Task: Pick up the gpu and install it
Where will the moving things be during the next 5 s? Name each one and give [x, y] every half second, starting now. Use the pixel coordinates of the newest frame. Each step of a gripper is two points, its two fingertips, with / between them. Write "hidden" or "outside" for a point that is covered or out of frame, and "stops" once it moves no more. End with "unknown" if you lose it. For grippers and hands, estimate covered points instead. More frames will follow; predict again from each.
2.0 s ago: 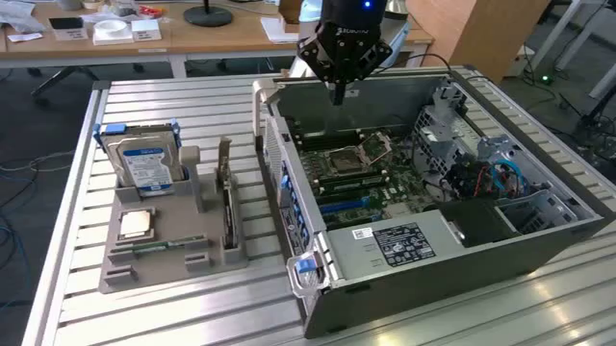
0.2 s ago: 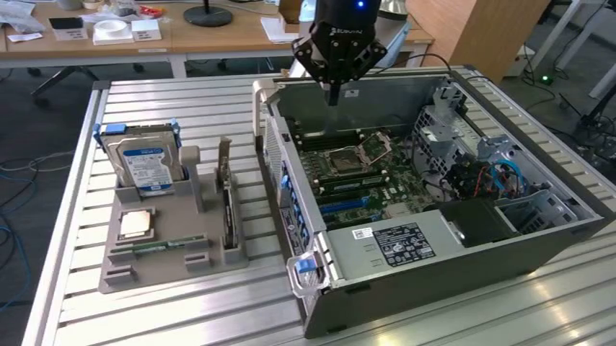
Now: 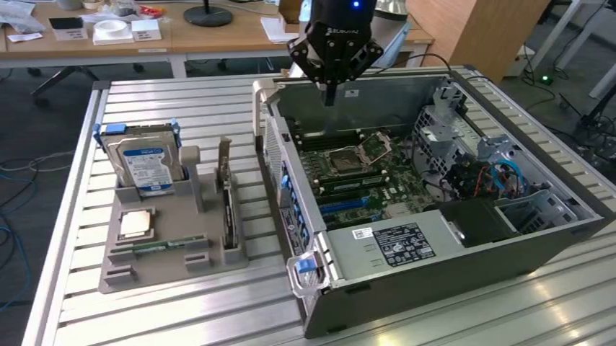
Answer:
gripper: [326, 102]/[326, 102] [315, 103]/[315, 103] [302, 104]/[302, 104] [289, 105]/[289, 105] [276, 106]/[276, 106] [263, 107]/[263, 107] [252, 108]/[252, 108] [243, 109]/[243, 109] [235, 110]/[235, 110] [228, 111]/[228, 111] [223, 112]/[223, 112]

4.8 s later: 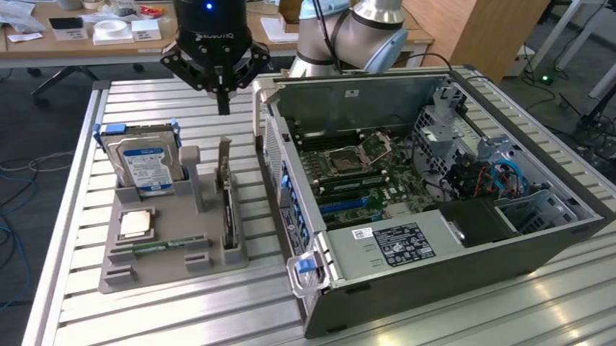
gripper: [224, 112]/[224, 112] [223, 112]/[223, 112] [223, 112]/[223, 112] [223, 113]/[223, 113] [223, 116]/[223, 116] [224, 120]/[224, 120] [224, 124]/[224, 124] [225, 127]/[225, 127] stops

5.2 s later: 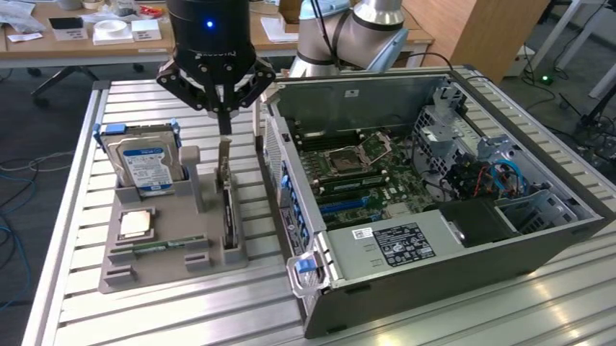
gripper: [225, 131]/[225, 131] [226, 134]/[226, 134] [226, 135]/[226, 135] [221, 136]/[221, 136] [217, 137]/[217, 137] [217, 137]/[217, 137] [217, 137]/[217, 137] [219, 137]/[215, 137] [226, 136]/[208, 137] stops

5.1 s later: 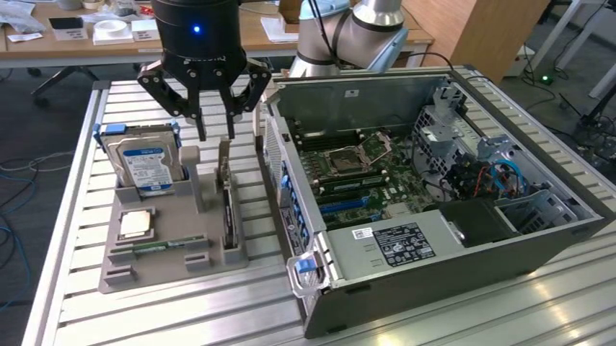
gripper: [230, 136]/[204, 137] [230, 138]/[204, 139] [230, 142]/[205, 144] [231, 143]/[205, 145] [231, 145]/[206, 147] [231, 149]/[206, 151] [231, 151]/[207, 153] [231, 152]/[207, 154] [231, 154]/[207, 155] [231, 156]/[207, 157] [232, 159]/[208, 160]

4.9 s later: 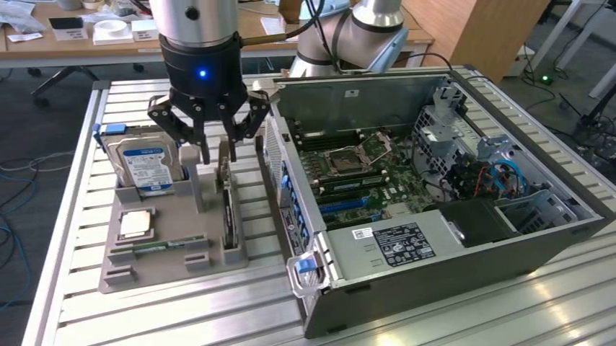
gripper: [232, 158]/[208, 160] [232, 159]/[208, 161] [232, 163]/[209, 165] [232, 167]/[209, 169] [233, 170]/[210, 172] [233, 173]/[210, 175] [233, 174]/[210, 176] [233, 176]/[211, 178] stops

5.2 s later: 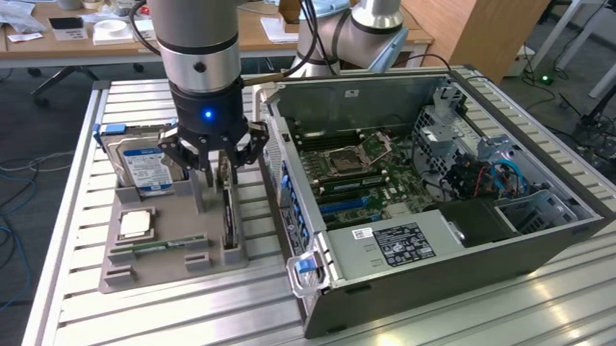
gripper: [233, 181]/[211, 183] [234, 181]/[212, 183] [234, 183]/[212, 185] [234, 184]/[212, 186] [234, 186]/[212, 188] [234, 188]/[213, 190] [234, 188]/[213, 190] [235, 188]/[214, 190] [235, 191]/[214, 193] stops

